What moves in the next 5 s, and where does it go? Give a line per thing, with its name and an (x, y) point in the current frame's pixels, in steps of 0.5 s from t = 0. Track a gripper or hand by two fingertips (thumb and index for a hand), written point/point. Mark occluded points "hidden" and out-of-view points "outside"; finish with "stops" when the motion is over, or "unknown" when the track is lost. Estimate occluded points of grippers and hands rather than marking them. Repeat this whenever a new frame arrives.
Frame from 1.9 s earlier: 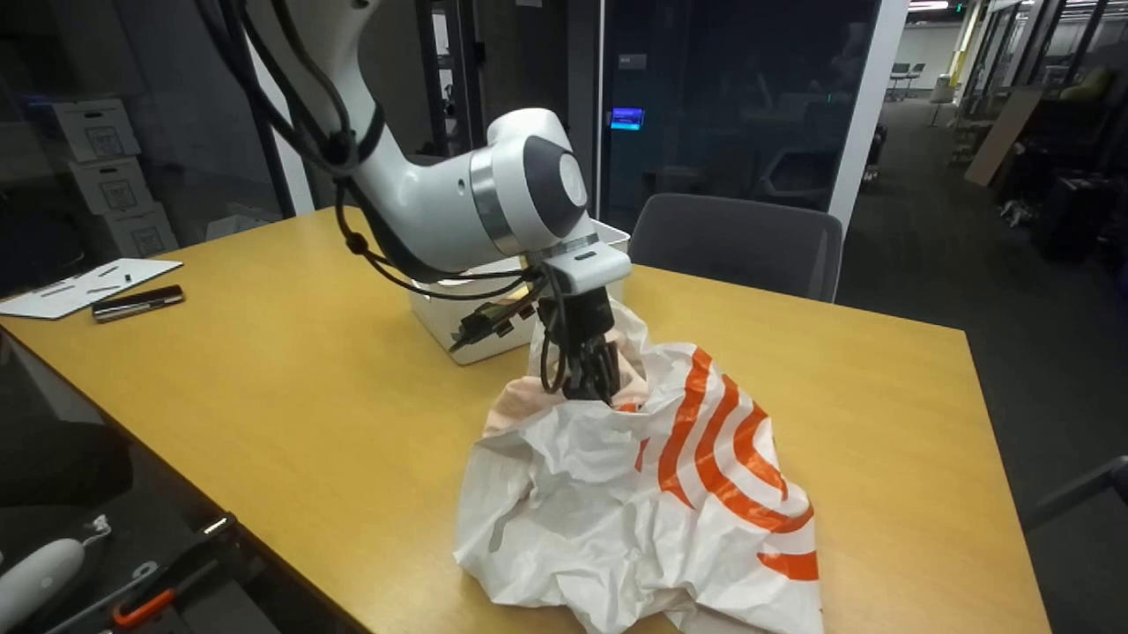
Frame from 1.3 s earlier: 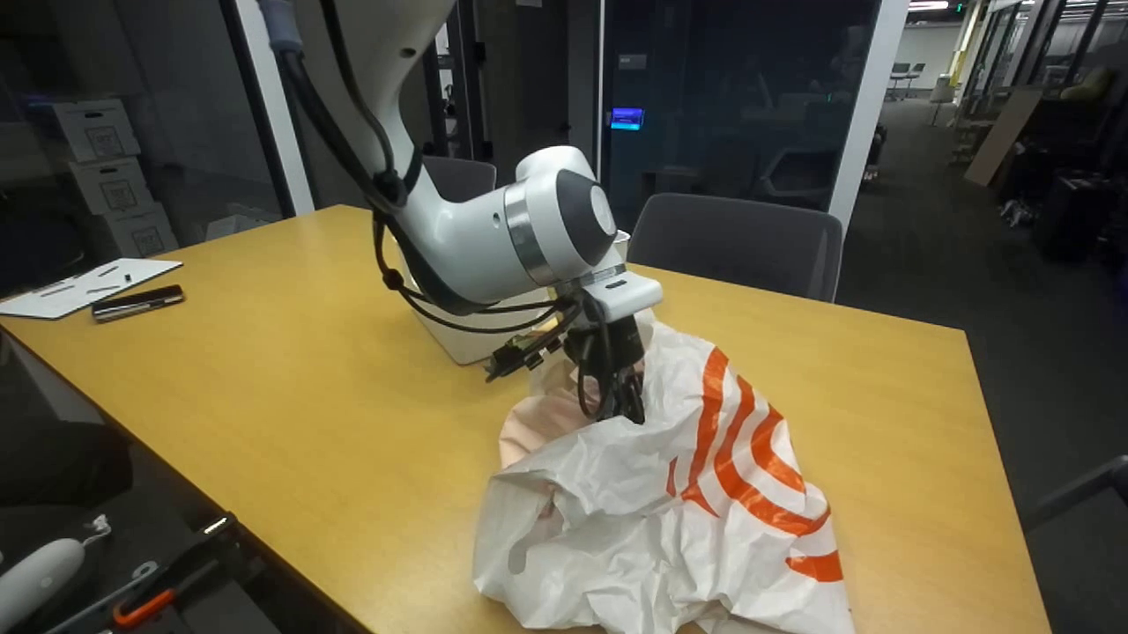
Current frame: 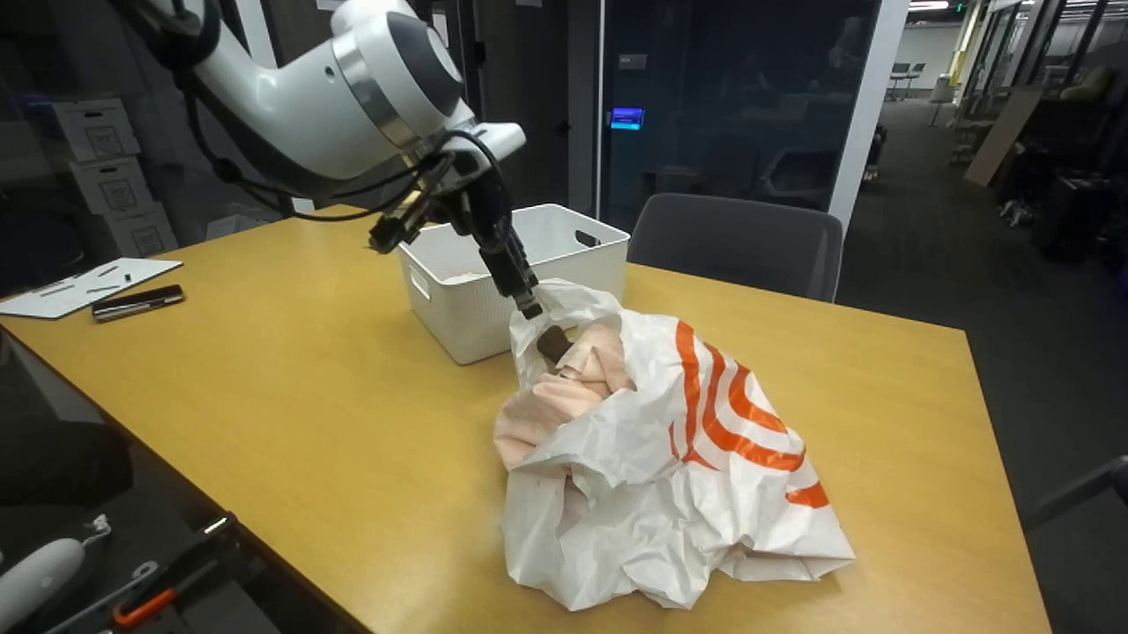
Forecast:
light grey towel: (479, 291) (479, 291) (479, 291) (479, 291) (479, 291) (479, 291) (479, 289) (487, 264) (503, 220) (520, 175) (505, 176)
human hand: outside (14, 285)/(39, 289) (28, 307)/(65, 306) (19, 329)/(50, 329) (9, 348)/(33, 350) (4, 358)/(22, 364) outside outside outside outside outside
gripper: (535, 314)/(530, 287) (486, 226)/(465, 215) (483, 207)/(451, 201) (487, 243)/(453, 237) (489, 277)/(452, 272) (499, 305)/(465, 302) (490, 303)/(478, 303) (487, 263)/(482, 262) (497, 194)/(493, 194) (494, 137)/(491, 138) (463, 130)/(463, 130)

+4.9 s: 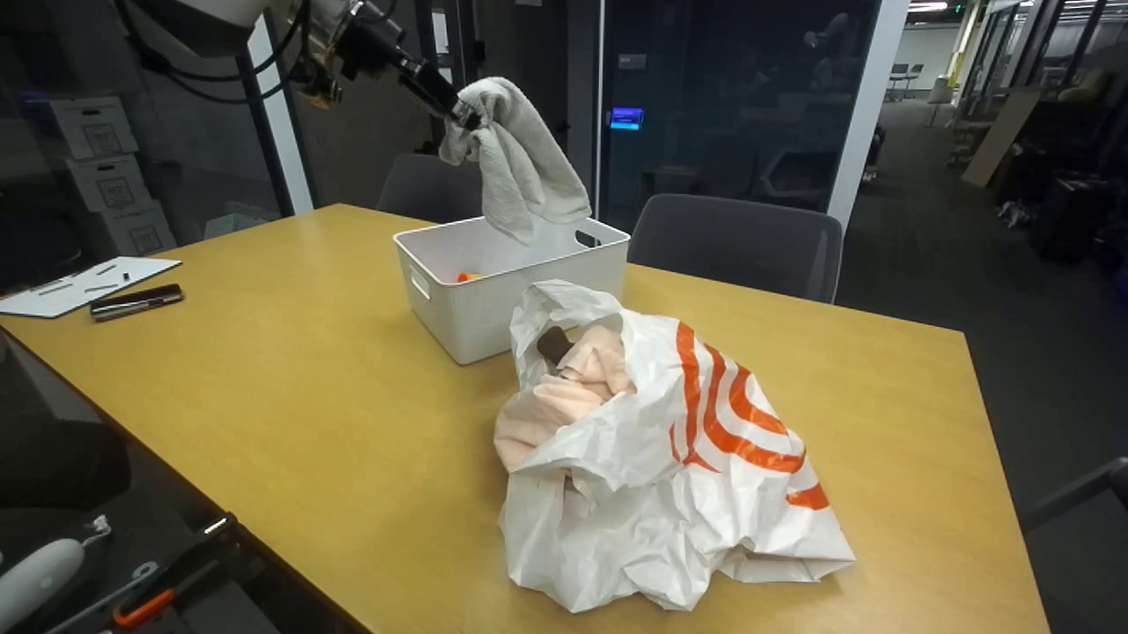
white plastic bag with orange stripes: (659, 451) (659, 451) (659, 451) (659, 451) (659, 451) (660, 452) (664, 455) (670, 453) (676, 439) (675, 427) (673, 423)
peach cloth: (564, 398) (564, 398) (564, 398) (564, 399) (564, 401) (566, 403) (574, 409) (586, 411) (595, 400) (596, 390) (596, 387)
light grey towel: (520, 160) (473, 227) (531, 287) (568, 322) (572, 351) (590, 374) (619, 399) (644, 417) (651, 409) (645, 397) (641, 393)
gripper: (477, 122)/(476, 122) (424, 177)/(426, 175) (498, 235)/(500, 232) (542, 289)/(542, 284) (550, 348)/(551, 343) (569, 385)/(570, 380) (612, 429)/(613, 423) (627, 463)/(628, 457) (635, 462)/(637, 441) (627, 426)/(627, 383) (580, 350)/(566, 312)

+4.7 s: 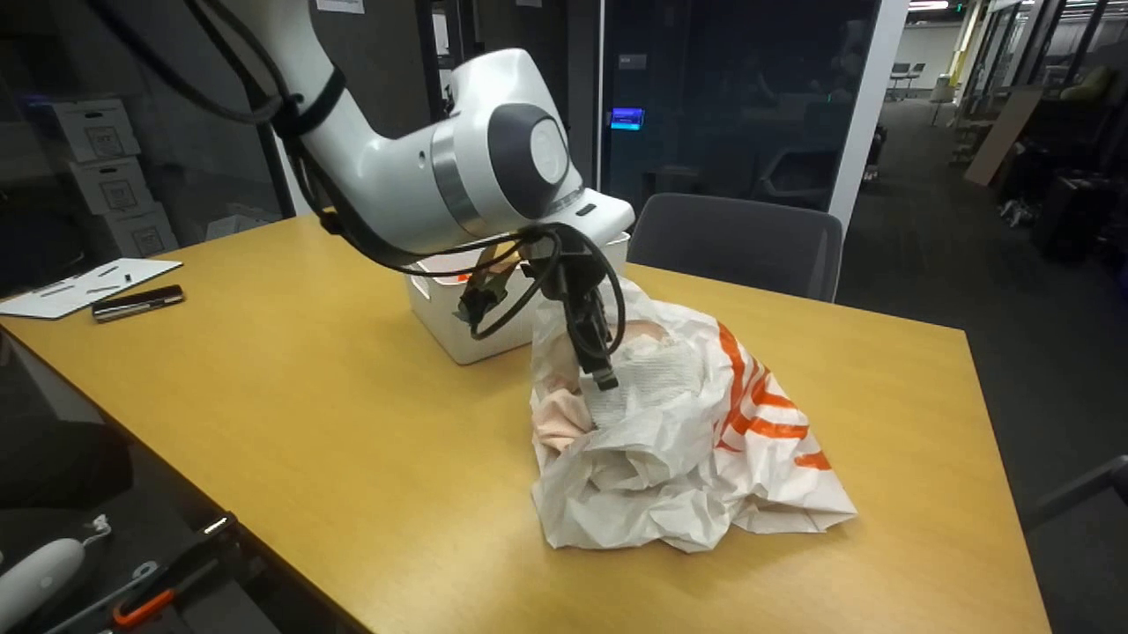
white plastic bag with orange stripes: (673, 423) (673, 423) (673, 423) (673, 423) (673, 423) (673, 422) (661, 417) (607, 397) (538, 380) (529, 394) (524, 399)
peach cloth: (596, 387) (596, 387) (596, 387) (596, 387) (596, 387) (595, 388) (592, 389) (550, 372) (496, 359) (475, 372) (465, 379)
light grey towel: (641, 393) (641, 393) (641, 393) (641, 393) (641, 393) (641, 393) (641, 394) (598, 385) (537, 381) (518, 385) (509, 387)
gripper: (610, 389)/(605, 347) (554, 337)/(537, 303) (533, 343)/(511, 314) (564, 350)/(534, 329) (563, 350)/(547, 338) (552, 343)/(551, 343) (521, 340)/(520, 338) (490, 280)/(490, 279) (447, 241)/(447, 240) (422, 266)/(421, 265) (412, 312)/(409, 305)

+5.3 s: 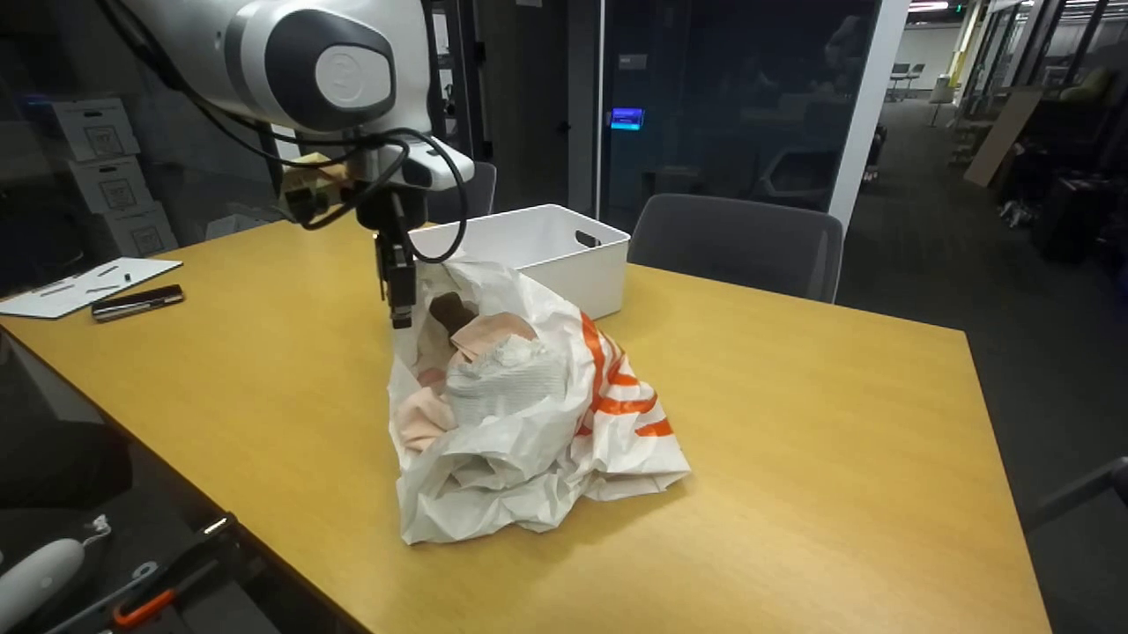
white plastic bag with orange stripes: (522, 402) (522, 402) (522, 402) (522, 402) (522, 402) (523, 400) (523, 391) (516, 369) (508, 366) stops
gripper: (403, 325)/(398, 307) (392, 342)/(394, 307) (419, 408)/(431, 363) (461, 466)/(472, 417) (484, 471)/(488, 446) (488, 446)/(488, 444) (486, 392)/(487, 390) (432, 290)/(435, 289) (414, 268)/(418, 267) (442, 296)/(444, 294) (374, 296)/(401, 284)

